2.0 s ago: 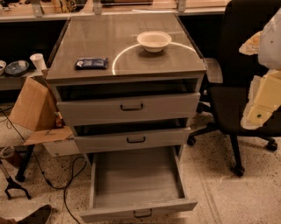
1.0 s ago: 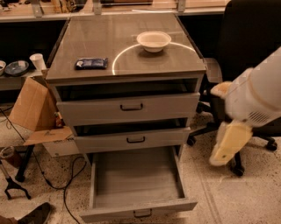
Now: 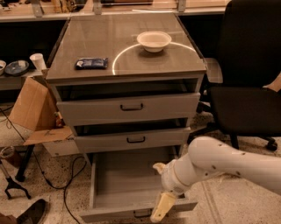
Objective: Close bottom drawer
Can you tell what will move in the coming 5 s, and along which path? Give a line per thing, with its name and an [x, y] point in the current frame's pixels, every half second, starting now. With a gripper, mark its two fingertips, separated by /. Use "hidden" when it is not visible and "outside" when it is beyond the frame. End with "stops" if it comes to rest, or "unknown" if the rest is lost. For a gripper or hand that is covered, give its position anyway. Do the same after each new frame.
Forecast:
robot gripper with yellow fingers: [154, 166]/[154, 219] [154, 169]/[152, 219] [153, 171]/[152, 220] [159, 182]/[158, 222] [165, 194]/[163, 222] [164, 207]/[163, 221] [160, 213]/[160, 217] [156, 213]/[157, 217] [153, 213]/[154, 216] [151, 212]/[152, 215] [152, 210]/[154, 213]

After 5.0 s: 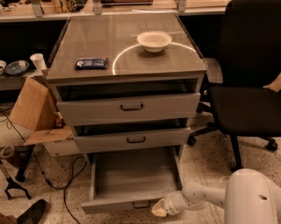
gray drawer with black handle: [137, 180] [137, 178] [137, 175] [136, 172] [135, 170] [135, 168] [134, 165] [134, 160] stops
robot gripper with yellow fingers: [152, 210]/[154, 213] [150, 203]/[147, 215] [148, 197]/[142, 221] [148, 191]/[138, 219] [141, 189]/[129, 216] [128, 185]/[116, 212] [107, 178]/[94, 204] [90, 171]/[77, 198] [78, 165]/[67, 186] [71, 161]/[64, 174] [71, 161]/[68, 168]

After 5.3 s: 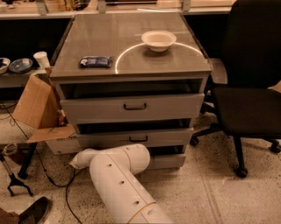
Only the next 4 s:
robot gripper with yellow fingers: [71, 162]/[71, 164] [72, 159]/[68, 167] [78, 152]/[63, 175] [76, 153]/[59, 179] [73, 154]/[56, 182] [74, 154]/[57, 184] [76, 157]/[60, 189] [82, 161]/[68, 192] [87, 165]/[76, 196]

